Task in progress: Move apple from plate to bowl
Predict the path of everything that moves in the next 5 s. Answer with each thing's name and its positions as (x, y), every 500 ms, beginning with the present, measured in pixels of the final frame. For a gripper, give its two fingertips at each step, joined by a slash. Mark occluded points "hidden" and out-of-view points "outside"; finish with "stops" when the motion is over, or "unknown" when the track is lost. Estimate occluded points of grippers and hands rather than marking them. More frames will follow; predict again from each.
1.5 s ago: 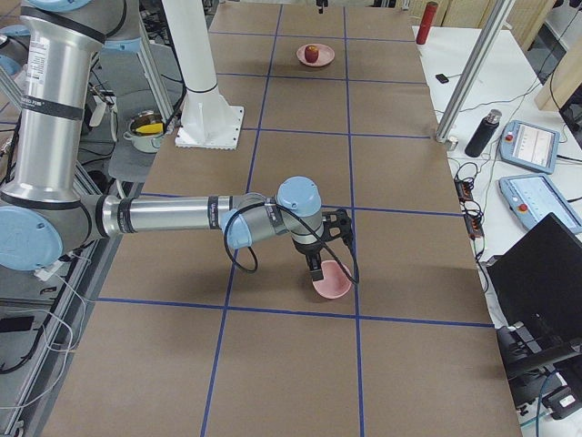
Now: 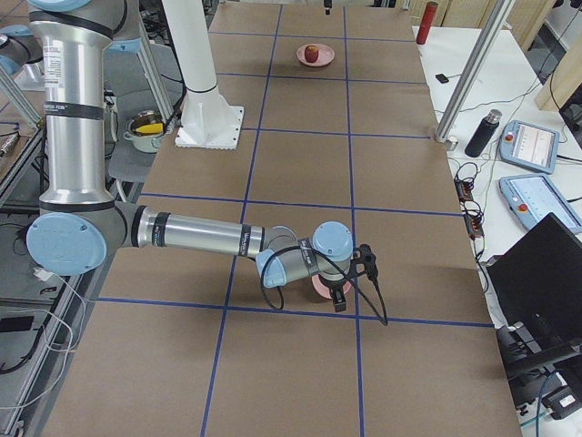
pink bowl: (332, 280) (332, 280) (332, 280) (333, 272) (335, 261) (337, 242) (337, 189) (337, 135) (335, 129) (332, 125) (331, 123)
robot's left gripper: (329, 8)/(327, 14) (329, 9)/(328, 15) (329, 9)/(328, 15) (329, 9)/(328, 15) (329, 9)/(328, 15) (329, 8)/(328, 14) (330, 9)/(329, 15) (331, 10)/(330, 15) (331, 22)/(330, 28) (325, 39)/(325, 46) (320, 40)/(320, 48)
robot's right gripper: (330, 274)/(338, 303) (330, 277)/(338, 305) (326, 276)/(334, 303) (325, 279)/(332, 304) (327, 289)/(329, 297) (341, 264)/(341, 265) (350, 191)/(350, 192) (338, 142)/(338, 143) (336, 134)/(336, 135) stops

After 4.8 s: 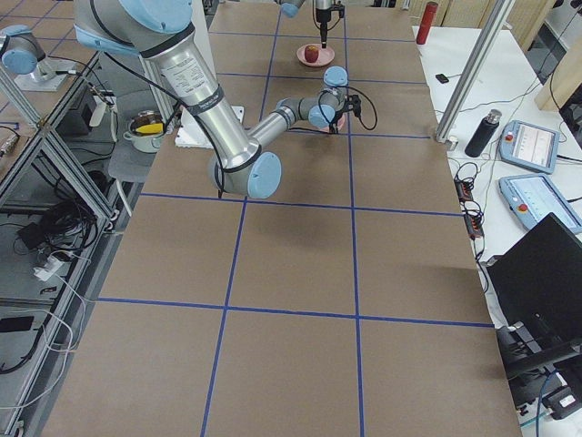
red apple: (311, 54) (311, 54) (311, 54) (311, 54) (311, 54) (311, 54) (311, 54) (313, 59) (314, 67) (316, 74) (320, 99)
robot's left gripper: (322, 40)/(322, 48) (317, 41)/(317, 49) (312, 46)/(312, 54) (309, 45)/(310, 53) (308, 47)/(308, 55) (308, 48)/(309, 56) (310, 50)/(310, 58) (311, 52)/(311, 60) (312, 53)/(313, 60) (316, 68)/(319, 77) (316, 95)/(319, 105)
robot's right gripper: (331, 132)/(331, 133) (335, 128)/(336, 135) (334, 120)/(337, 136) (333, 120)/(336, 137) (332, 121)/(335, 139) (331, 122)/(334, 140) (331, 127)/(333, 146) (335, 146)/(336, 166) (332, 182)/(334, 204) (327, 219)/(332, 242) (324, 236)/(330, 262)

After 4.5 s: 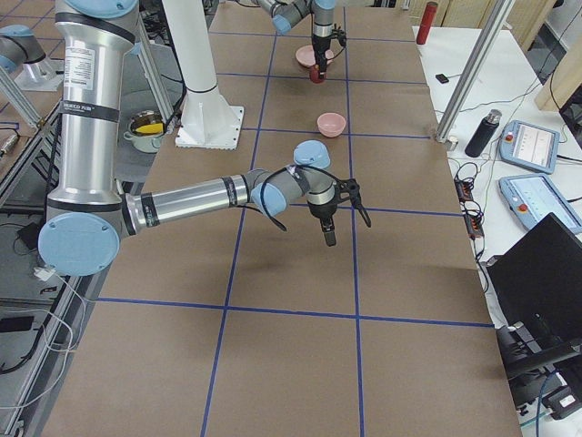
red apple: (316, 74) (320, 100) (324, 114) (327, 119) (328, 120) (329, 122) stops
robot's left gripper: (316, 69)/(319, 77) (316, 95)/(319, 106) (322, 107)/(325, 118) (325, 113)/(329, 123) (328, 115)/(331, 125) (329, 117)/(332, 126) (328, 115)/(332, 125) (326, 107)/(330, 117) (317, 66)/(315, 75) (319, 25)/(313, 33) (323, 10)/(318, 17)
robot's right gripper: (327, 220)/(332, 243) (324, 236)/(330, 262) (325, 234)/(331, 260) (326, 234)/(332, 260) (327, 234)/(333, 260) (326, 234)/(333, 260) (326, 233)/(333, 259) (328, 233)/(335, 259) (330, 229)/(337, 255) (331, 228)/(338, 253) (328, 231)/(334, 258)

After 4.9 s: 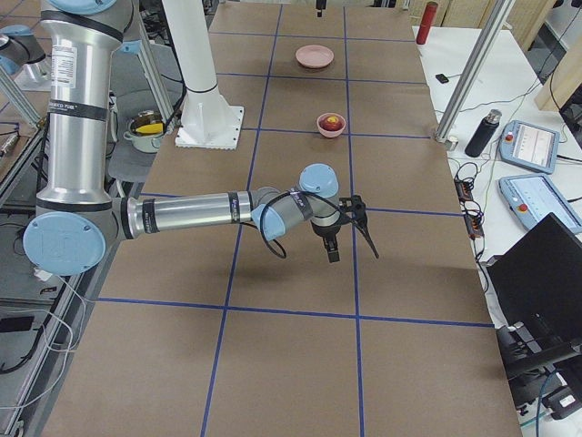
robot's left gripper: (322, 11)/(318, 18) (326, 10)/(322, 17) (330, 12)/(327, 19) (331, 12)/(328, 19) (332, 13)/(328, 20) (333, 12)/(329, 19) (334, 5)/(332, 12) (333, 4)/(331, 11) (331, 4)/(330, 10) (330, 0)/(329, 6) outside/(326, 4)
robot's right gripper: (329, 231)/(335, 257) (325, 234)/(330, 261) (324, 233)/(329, 261) (325, 232)/(330, 260) (324, 230)/(329, 257) (327, 232)/(334, 259) (326, 238)/(334, 265) (326, 243)/(332, 270) (325, 247)/(330, 276) (327, 242)/(332, 271) (326, 242)/(330, 271)

